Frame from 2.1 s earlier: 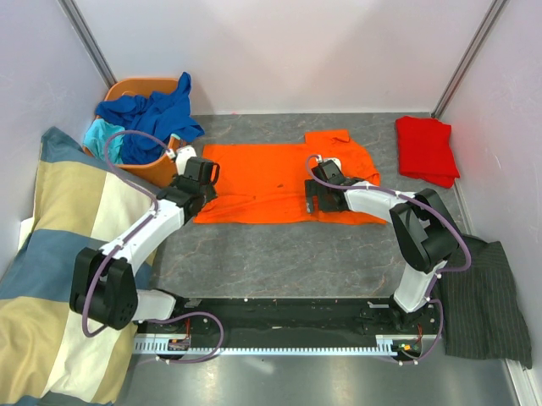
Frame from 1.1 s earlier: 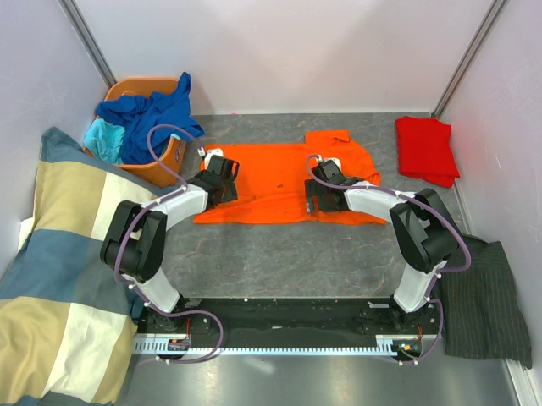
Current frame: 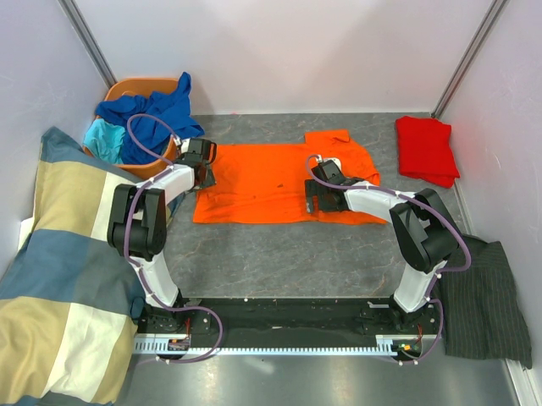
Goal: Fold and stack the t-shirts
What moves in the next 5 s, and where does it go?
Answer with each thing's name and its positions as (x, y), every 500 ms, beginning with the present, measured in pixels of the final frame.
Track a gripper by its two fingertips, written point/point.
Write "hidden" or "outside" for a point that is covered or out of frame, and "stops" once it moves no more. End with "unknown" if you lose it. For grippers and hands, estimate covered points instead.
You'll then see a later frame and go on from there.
orange t-shirt: (289, 182) (290, 182) (291, 183) (292, 184) (291, 183) (295, 192) (295, 211) (290, 223) stops
robot's left gripper: (193, 189)/(207, 184) (191, 180)/(206, 175) (218, 173)/(233, 169) (244, 204)/(259, 202) (238, 217)/(253, 214) (241, 224)/(257, 222) (239, 249)/(254, 247) (220, 265)/(237, 263) (216, 217)/(241, 212) (201, 203)/(224, 195) (205, 205)/(228, 198)
robot's right gripper: (314, 210)/(340, 207) (316, 210)/(342, 208) (325, 201)/(354, 199) (324, 210)/(351, 209) (322, 213)/(349, 214) (320, 229)/(348, 230) (326, 255)/(355, 257) (342, 261)/(372, 265) (333, 194)/(362, 199) (344, 149)/(369, 154) (334, 159)/(354, 162)

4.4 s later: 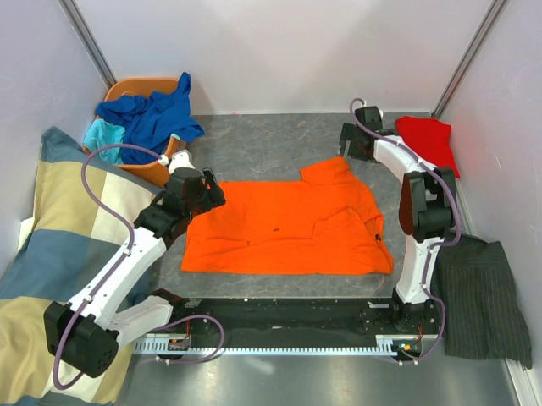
robot's left gripper: (198, 200)/(222, 192) (204, 205)/(227, 198) (205, 210)/(228, 203) (203, 211)/(225, 203) (194, 205)/(216, 197) (194, 182)/(210, 176) (193, 182)/(204, 178) (190, 177)/(201, 175) (189, 185)/(200, 183) (193, 184)/(200, 183) (200, 183)/(200, 183)
robot's right gripper: (343, 155)/(368, 159) (335, 159)/(356, 162) (337, 161)/(347, 162) (337, 159)/(343, 160) stops

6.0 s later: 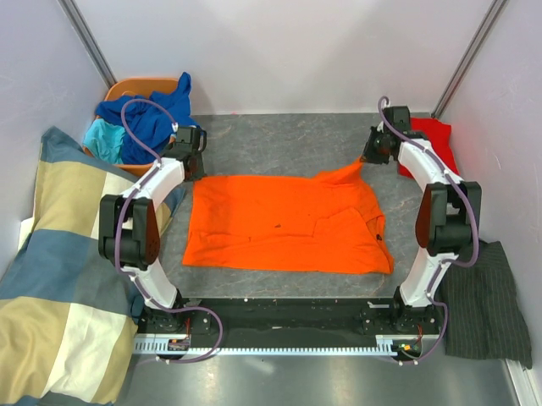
orange t-shirt: (289, 222) (288, 228) (288, 234) (288, 237) stops
robot's left gripper: (195, 178)/(195, 178) (194, 184)/(194, 184) (193, 190)/(193, 190) (191, 204)/(191, 204) (190, 208)/(190, 208) (190, 219)/(190, 219) (165, 209)/(182, 204) (171, 200)/(187, 194) (216, 187)/(228, 185) (244, 195)/(255, 195) (241, 197)/(253, 197)
robot's right gripper: (363, 159)/(363, 159) (368, 185)/(368, 185) (375, 202)/(375, 202) (376, 217)/(376, 217) (378, 224)/(378, 224) (377, 233)/(378, 234) (369, 231)/(385, 239) (365, 215)/(383, 223) (354, 206)/(369, 212) (324, 211)/(338, 212) (325, 212)/(335, 212)

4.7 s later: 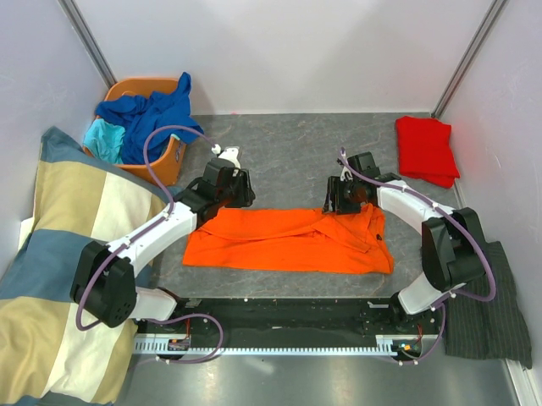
robot's left gripper: (243, 195)/(254, 195) (241, 197)/(253, 197) (241, 198)/(252, 198) (241, 199)/(251, 199) (241, 202)/(251, 202) (240, 207)/(250, 207) (241, 207)/(251, 207) (274, 190)/(294, 195) (315, 188)/(325, 198) (336, 215)/(343, 228) (342, 220)/(342, 221)
robot's right gripper: (323, 212)/(337, 212) (324, 212)/(334, 213) (322, 217)/(330, 217) (327, 219)/(327, 219) (324, 233)/(324, 233) (314, 253)/(329, 252) (314, 227)/(339, 225) (340, 198)/(370, 205) (348, 193)/(379, 201) stops

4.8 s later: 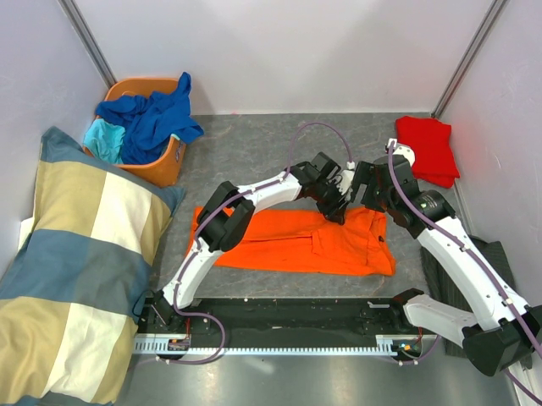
orange t-shirt: (290, 240) (283, 224) (275, 208) (268, 192) (266, 189) (266, 189) (266, 189) (266, 190) (269, 192) (288, 200) (298, 204)
robot's left gripper: (339, 216)/(343, 225) (344, 218)/(344, 218) (312, 170)/(312, 170) (278, 146)/(285, 134) (230, 149)/(244, 130) (209, 167)/(228, 150) (198, 175)/(218, 160) (198, 183)/(219, 168) (198, 186)/(219, 171) (200, 189)/(221, 176) (226, 223)/(249, 215)
robot's right gripper: (348, 191)/(379, 200) (348, 191)/(378, 200) (346, 193)/(375, 202) (344, 195)/(373, 204) (330, 219)/(355, 228) (283, 241)/(308, 245) (247, 240)/(271, 244) (242, 236)/(258, 238) (259, 241)/(259, 241) (303, 249)/(303, 249) (322, 248)/(323, 248)

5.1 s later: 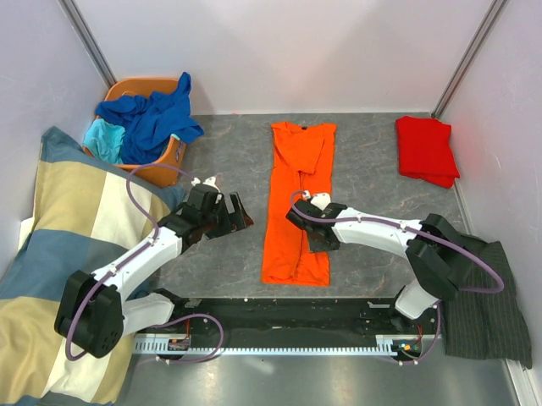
robot's left gripper: (228, 229)/(251, 221) (238, 239)/(262, 234) (253, 261)/(274, 260) (273, 275)/(273, 275) (259, 260)/(285, 259) (233, 173)/(257, 163) (255, 137)/(275, 130) (260, 149)/(278, 142) (254, 146)/(272, 138) stops
robot's right gripper: (317, 249)/(329, 247) (323, 216)/(351, 219) (326, 202)/(354, 206) (331, 206)/(359, 211) (327, 202)/(356, 206) (321, 163)/(340, 169) (303, 162)/(318, 167) (288, 176)/(309, 174) (300, 188)/(321, 186) (294, 191)/(316, 189) (291, 192)/(313, 190)

